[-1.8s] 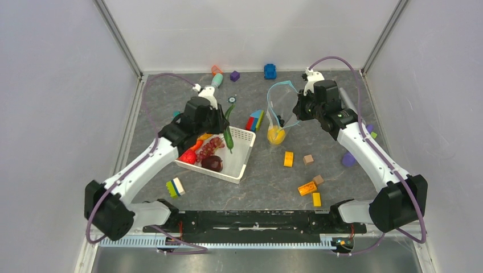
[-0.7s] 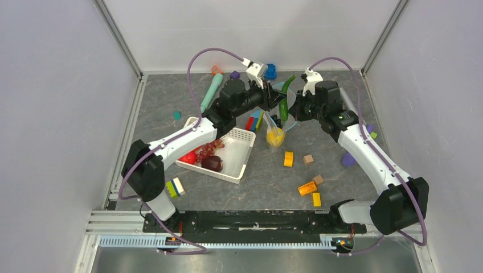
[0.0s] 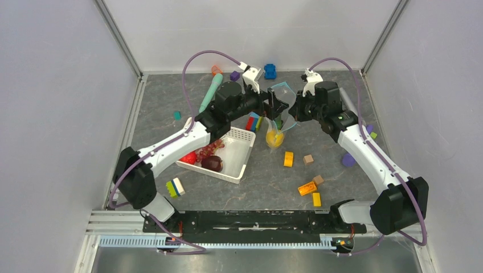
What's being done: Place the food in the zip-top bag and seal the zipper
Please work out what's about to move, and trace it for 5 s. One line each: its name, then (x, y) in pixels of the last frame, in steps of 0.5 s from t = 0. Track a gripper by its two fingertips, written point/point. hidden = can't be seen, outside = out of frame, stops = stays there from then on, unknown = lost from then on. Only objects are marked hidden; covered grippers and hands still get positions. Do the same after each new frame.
bunch of red grapes: (210, 149) (210, 149) (210, 149) (210, 149) (211, 148) (214, 142) (227, 123) (247, 108) (268, 104) (286, 101) (282, 116)
robot's left gripper: (272, 96)/(288, 105) (230, 110)/(250, 113) (203, 141)/(223, 138) (203, 148)/(223, 145) (212, 146)/(219, 145) (217, 140)/(218, 140) (227, 121)/(228, 121) (251, 84)/(252, 84) (288, 85)/(288, 85) (286, 101)/(286, 101) (275, 106)/(287, 108)

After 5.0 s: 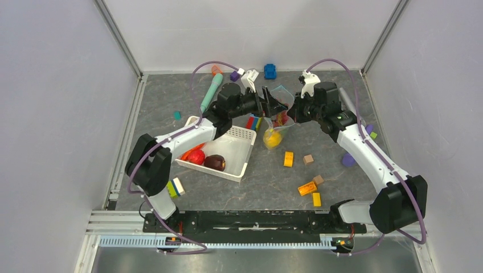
dark red apple: (215, 163) (215, 163) (215, 163) (215, 163) (215, 163) (215, 163) (216, 162) (228, 145) (265, 107) (281, 101) (280, 109)
robot's left gripper: (275, 106)/(287, 107) (270, 103)/(283, 106) (230, 114)/(250, 114) (202, 145)/(224, 144) (200, 158)/(222, 159) (203, 162)/(224, 164) (207, 163)/(222, 164) (217, 146)/(231, 146) (262, 95)/(271, 97) (271, 102)/(280, 104) (267, 102)/(285, 106)

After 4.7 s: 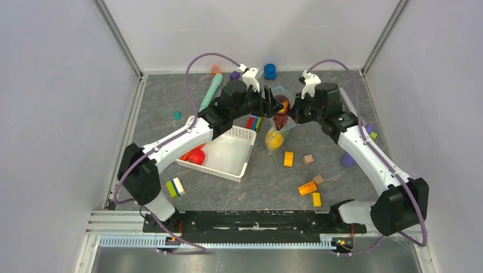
dark red apple: (280, 105) (279, 112) (278, 118) stops
orange chicken wing: hidden hidden (203, 134) hidden hidden hidden (202, 126) (228, 114) (260, 104) (273, 102) (278, 105)
robot's left gripper: (270, 103)/(283, 106) (263, 100)/(281, 105) (224, 102)/(246, 110) (198, 125)/(214, 139) (197, 129)/(211, 144) (203, 132)/(208, 139) (203, 128)/(206, 131) (219, 101)/(223, 103) (262, 103)/(264, 105) (275, 100)/(278, 102) (276, 102)/(279, 104)

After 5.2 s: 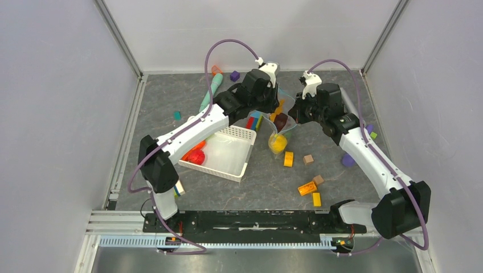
orange chicken wing: (277, 107) (281, 112) (280, 117) (278, 119) (277, 118) (276, 115) (278, 115) (278, 133) (283, 134) (283, 130) (283, 127)
robot's left gripper: (275, 104)/(278, 105) (281, 105)/(285, 105) (274, 106)/(292, 106) (270, 103)/(292, 106) (245, 99)/(269, 101) (251, 107)/(261, 108) (266, 107)/(266, 107) (271, 98)/(271, 98) (268, 100)/(274, 102) (247, 102)/(268, 107) (194, 126)/(216, 122)
robot's right gripper: (289, 112)/(289, 112) (289, 112)/(289, 112) (289, 112)/(289, 112) (289, 112)/(289, 112) (289, 112)/(289, 112) (290, 112)/(290, 112) (287, 105)/(287, 105) (295, 104)/(295, 104) (298, 107)/(298, 107) (291, 109)/(291, 109) (289, 110)/(289, 110)

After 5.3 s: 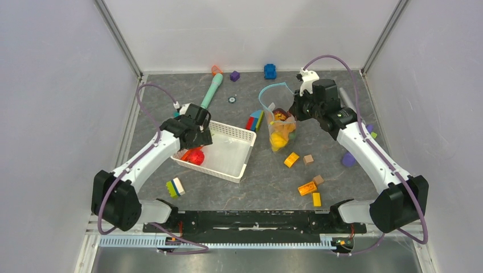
dark red apple: (281, 116) (281, 116) (281, 116) (281, 116) (280, 117) (276, 119) (273, 122) stops
orange chicken wing: (283, 127) (283, 127) (283, 127) (283, 127) (282, 129) (279, 130) (275, 131) stops
red tomato: (195, 158) (195, 158) (200, 158) (208, 144) (240, 103) (271, 95) (279, 109) (280, 119) stops
robot's left gripper: (184, 147)/(205, 142) (184, 158)/(205, 154) (193, 159)/(207, 156) (200, 150)/(214, 147) (235, 100)/(246, 98) (268, 93)/(279, 96) (268, 103)/(286, 110) (265, 106)/(283, 112) (224, 118)/(246, 123) (194, 135)/(215, 137) (193, 143)/(213, 144)

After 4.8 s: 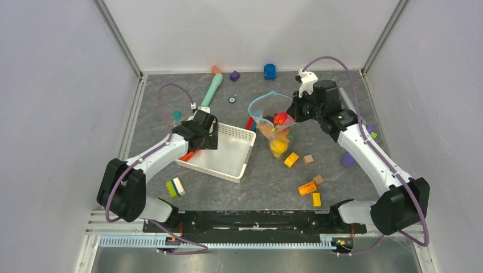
orange carrot with green top: (196, 146) (197, 147) (201, 147) (206, 139) (220, 116) (254, 86) (279, 94) (280, 108) (277, 120) (275, 125) (274, 125)
robot's left gripper: (190, 143)/(211, 144) (192, 144)/(212, 146) (200, 145)/(208, 146) (201, 141)/(209, 143) (218, 109)/(226, 110) (253, 84)/(259, 88) (280, 91)/(286, 95) (280, 107)/(287, 110) (272, 116)/(283, 117) (270, 111)/(288, 115) (235, 104)/(257, 104)

